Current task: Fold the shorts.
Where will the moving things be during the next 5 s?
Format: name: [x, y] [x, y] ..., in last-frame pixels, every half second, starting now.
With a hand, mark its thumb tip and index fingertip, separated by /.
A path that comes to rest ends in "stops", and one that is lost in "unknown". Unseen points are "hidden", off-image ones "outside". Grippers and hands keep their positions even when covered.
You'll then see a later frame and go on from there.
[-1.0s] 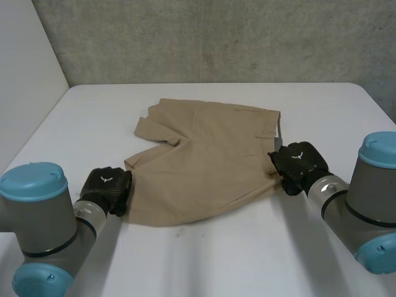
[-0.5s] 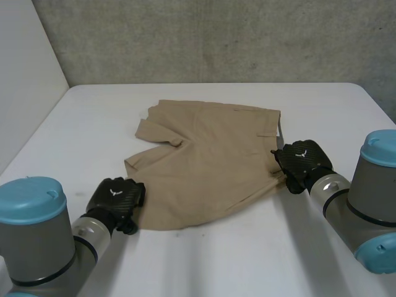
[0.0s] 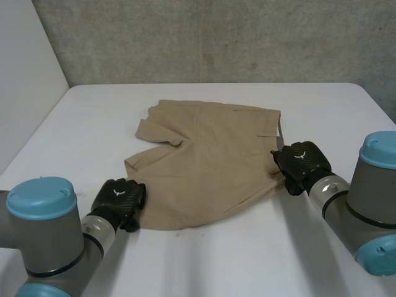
khaki shorts: [205, 161] [214, 151] [223, 188] [224, 171] [230, 162] [232, 163] [243, 165] [252, 168] [231, 176] [229, 180] [233, 183]
left black robot hand: [137, 216]/[143, 202] [121, 170]/[123, 160] [117, 191]/[120, 180] [158, 122]/[164, 104] [167, 122]/[182, 71] [155, 167]/[169, 107] [151, 191]/[165, 130] [149, 193]/[164, 130] [160, 163]/[176, 99] [203, 184]/[213, 129] [200, 209]/[205, 161]
right black robot hand: [285, 178]/[280, 168] [295, 177]/[290, 168] [315, 196]/[301, 184] [305, 151]/[297, 134] [303, 144]/[293, 101] [309, 192]/[301, 152] [331, 179]/[327, 163] [275, 137]/[269, 123] [243, 146]/[223, 97] [253, 179]/[237, 134] [257, 196]/[244, 156]

